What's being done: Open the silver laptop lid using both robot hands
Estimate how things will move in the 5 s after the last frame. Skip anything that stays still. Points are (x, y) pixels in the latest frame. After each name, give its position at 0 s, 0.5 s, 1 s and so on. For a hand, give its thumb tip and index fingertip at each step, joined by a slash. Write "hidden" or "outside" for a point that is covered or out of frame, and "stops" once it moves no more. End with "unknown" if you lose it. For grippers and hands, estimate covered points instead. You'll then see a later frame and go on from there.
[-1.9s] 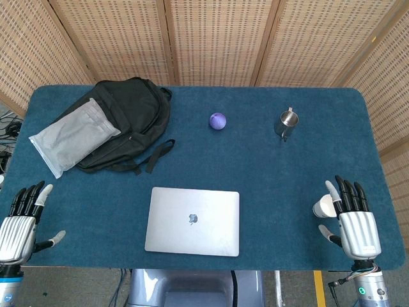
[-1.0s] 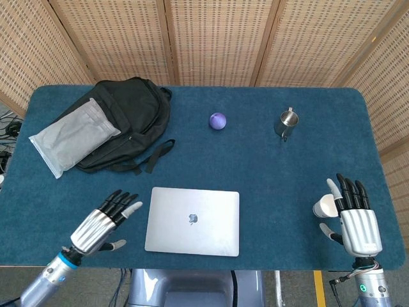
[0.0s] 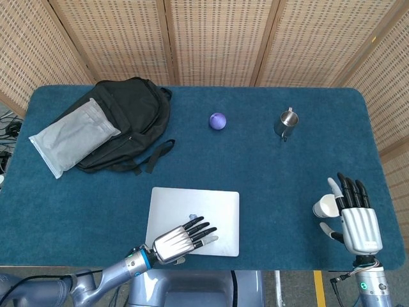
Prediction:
silver laptop: (193, 221) (194, 220) (196, 215) (197, 204) (198, 186) (203, 177) (203, 174) (203, 174) (203, 174) (202, 173) (200, 173)
left robot hand: (185, 260)/(217, 237) (189, 256)/(220, 232) (193, 249)/(220, 229) (194, 234)/(217, 217) (193, 208)/(211, 189) (199, 199)/(217, 178) (201, 191)/(220, 167) (202, 181)/(220, 155) (200, 176)/(218, 149) (194, 170)/(211, 143) (183, 163)/(198, 135)
right robot hand: (321, 223)/(329, 178) (321, 223)/(329, 178) (321, 223)/(330, 178) (321, 223)/(330, 178) (319, 226)/(326, 180) (309, 232)/(309, 187) (286, 228)/(270, 207) (259, 232)/(242, 217) (243, 226)/(226, 212) (238, 218)/(223, 207) (239, 215)/(226, 205)

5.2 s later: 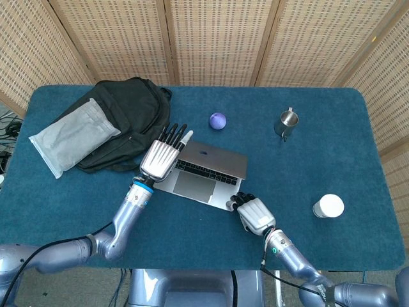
silver laptop: (199, 173) (199, 172) (199, 172) (200, 169) (202, 164) (203, 161) stops
left robot hand: (178, 159)/(192, 131) (175, 150)/(188, 122) (174, 140)/(186, 111) (173, 129)/(184, 98) (172, 120)/(181, 88) (171, 113)/(178, 81) (170, 106)/(177, 74) (171, 105)/(178, 74) (171, 103)/(177, 72) (171, 104)/(178, 72) (157, 103)/(166, 68)
right robot hand: (240, 215)/(227, 205) (238, 216)/(226, 205) (236, 216)/(224, 206) (235, 216)/(222, 207) (234, 215)/(222, 207) (233, 215)/(220, 207) (233, 214)/(220, 205) (234, 213)/(222, 204) (236, 213)/(224, 204) (235, 213)/(222, 201) (250, 205)/(235, 187)

